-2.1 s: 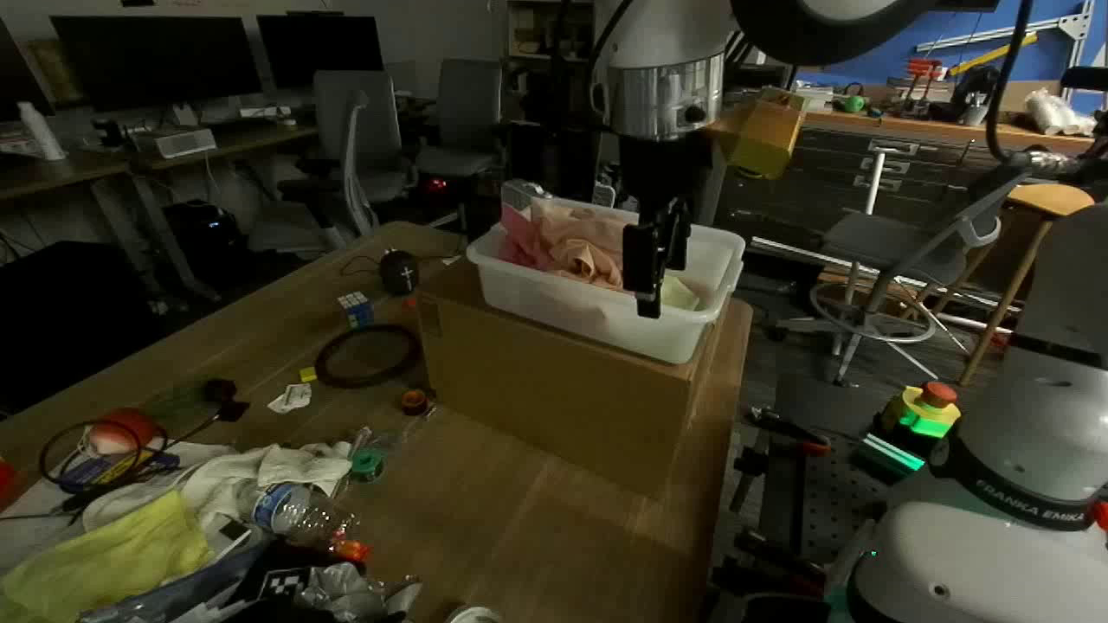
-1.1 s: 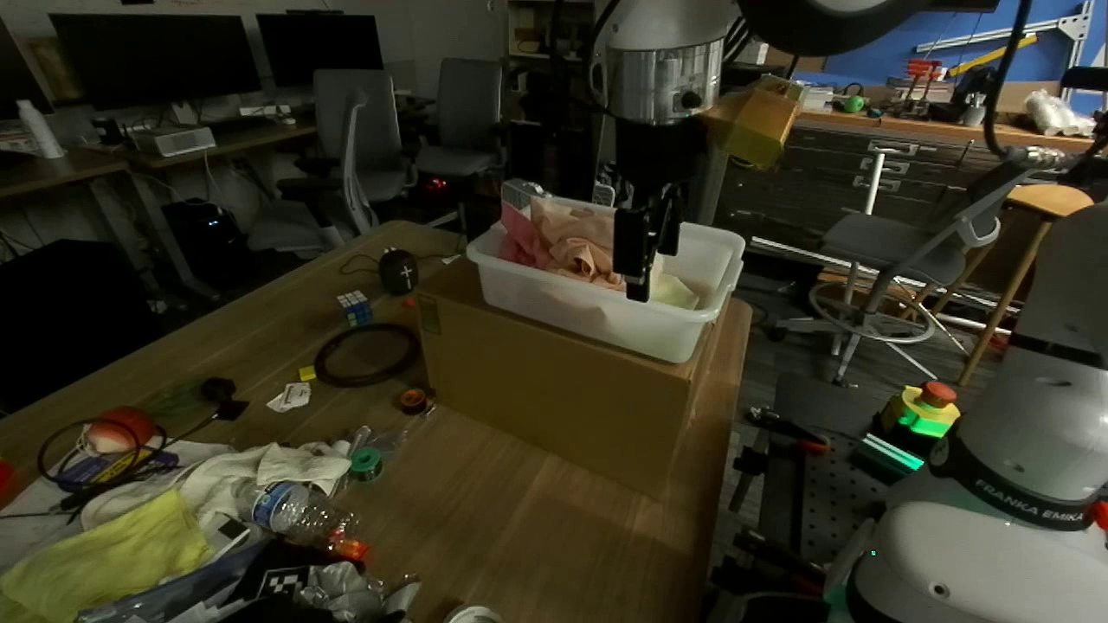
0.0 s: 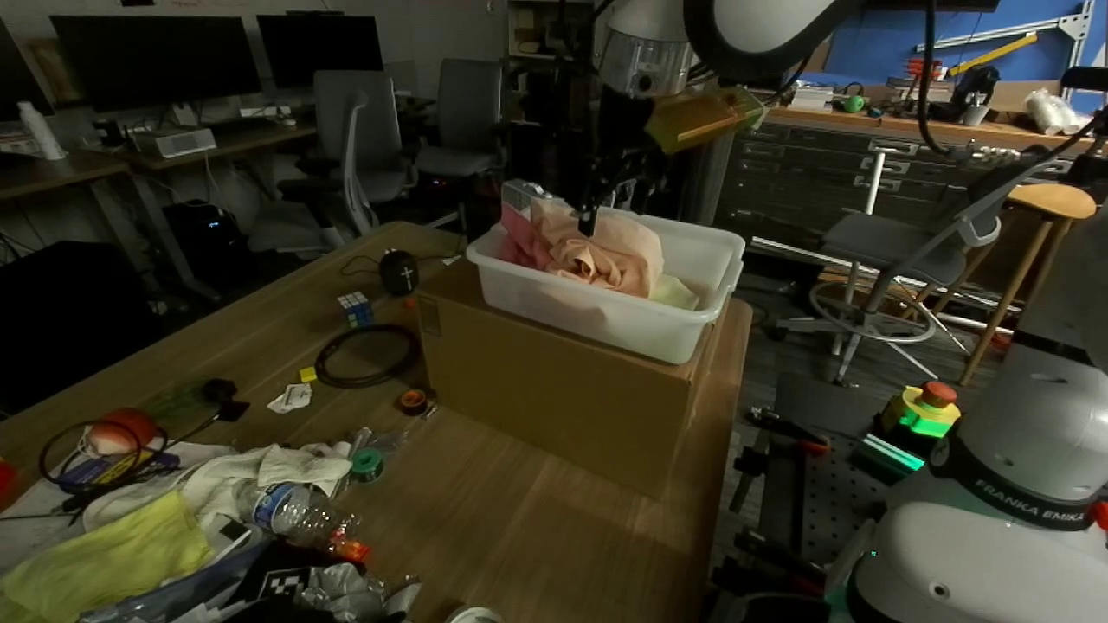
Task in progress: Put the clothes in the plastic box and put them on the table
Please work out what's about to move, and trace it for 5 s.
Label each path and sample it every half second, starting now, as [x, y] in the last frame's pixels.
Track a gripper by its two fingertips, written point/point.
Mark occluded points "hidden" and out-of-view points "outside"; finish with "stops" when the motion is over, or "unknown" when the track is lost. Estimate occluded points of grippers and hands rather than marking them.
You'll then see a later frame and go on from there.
peach cloth: [592, 253] [592, 253] [596, 253] [595, 250] [594, 246] [593, 184] [596, 159] [559, 219] [499, 337] [502, 547] [502, 547]
gripper: [633, 211]/[586, 231] [633, 224]/[591, 251] [629, 227]/[594, 251] [612, 238]/[600, 246] [603, 223]/[598, 226] [607, 132]/[601, 134] [624, 70]/[617, 72] [567, 152]/[560, 158] [501, 219]/[486, 241] [525, 199]/[486, 261] [576, 164]/[527, 213]

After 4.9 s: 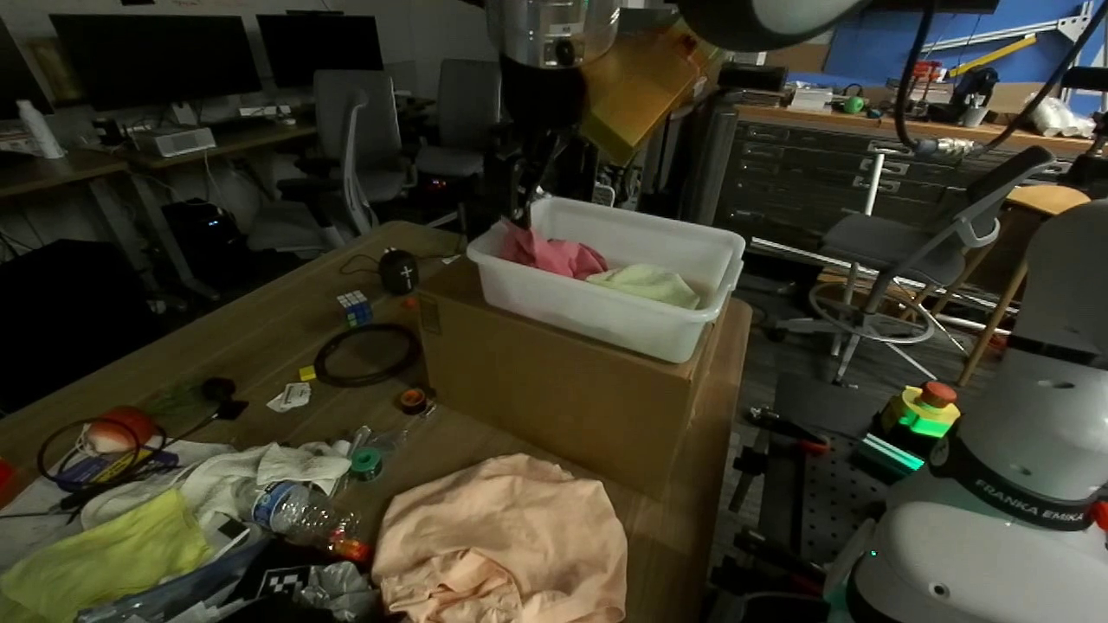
pale yellow-green cloth: [644, 291] [644, 291] [644, 291] [644, 291] [644, 291] [643, 292] [642, 294] [641, 292] [630, 274] [609, 228] [586, 182]
gripper: [568, 167]/[520, 220] [614, 169]/[564, 198] [633, 218]/[587, 241] [658, 245]/[622, 275] [655, 249]/[625, 281] [641, 265]/[614, 297] [634, 278]/[613, 303] [625, 288]/[619, 295] [614, 262]/[610, 266] [602, 192]/[596, 194] [591, 115]/[585, 116]

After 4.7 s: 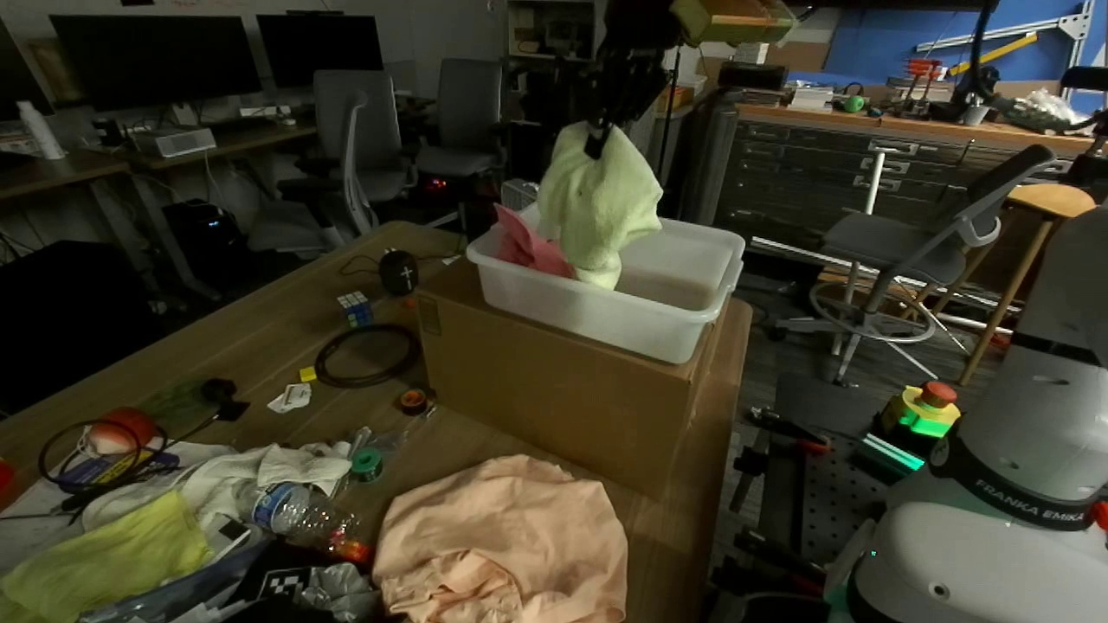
pale yellow-green cloth: [597, 201] [576, 175] [544, 284] [504, 363] [509, 543] stops
gripper: [600, 155]/[593, 156] [580, 117]/[573, 117] [527, 225]/[522, 230] [499, 266]/[491, 279] [535, 226]/[507, 269] [564, 168]/[523, 206] [595, 150]/[557, 181] [598, 189]/[571, 223] [593, 218]/[573, 249] [592, 245]/[574, 273] [589, 257]/[574, 283]

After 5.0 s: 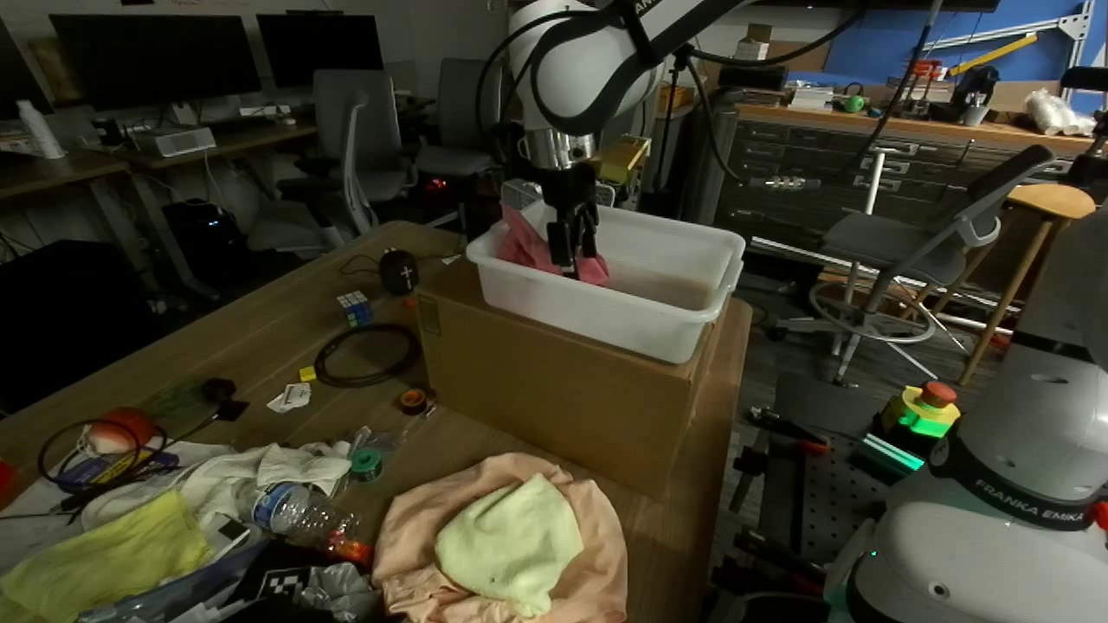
pink cloth: [547, 254] [547, 256] [545, 258] [545, 257] [544, 244] [542, 207] [529, 151] [486, 159] [450, 324] [467, 503] [466, 505]
gripper: [589, 257]/[574, 283] [573, 263]/[562, 290] [571, 274]/[563, 303] [570, 282]/[565, 302] [568, 284]/[567, 290] [566, 222]/[561, 227] [566, 147]/[558, 150] [527, 184]/[519, 192] [469, 225]/[450, 251] [498, 225]/[462, 286] [588, 240]/[554, 301]

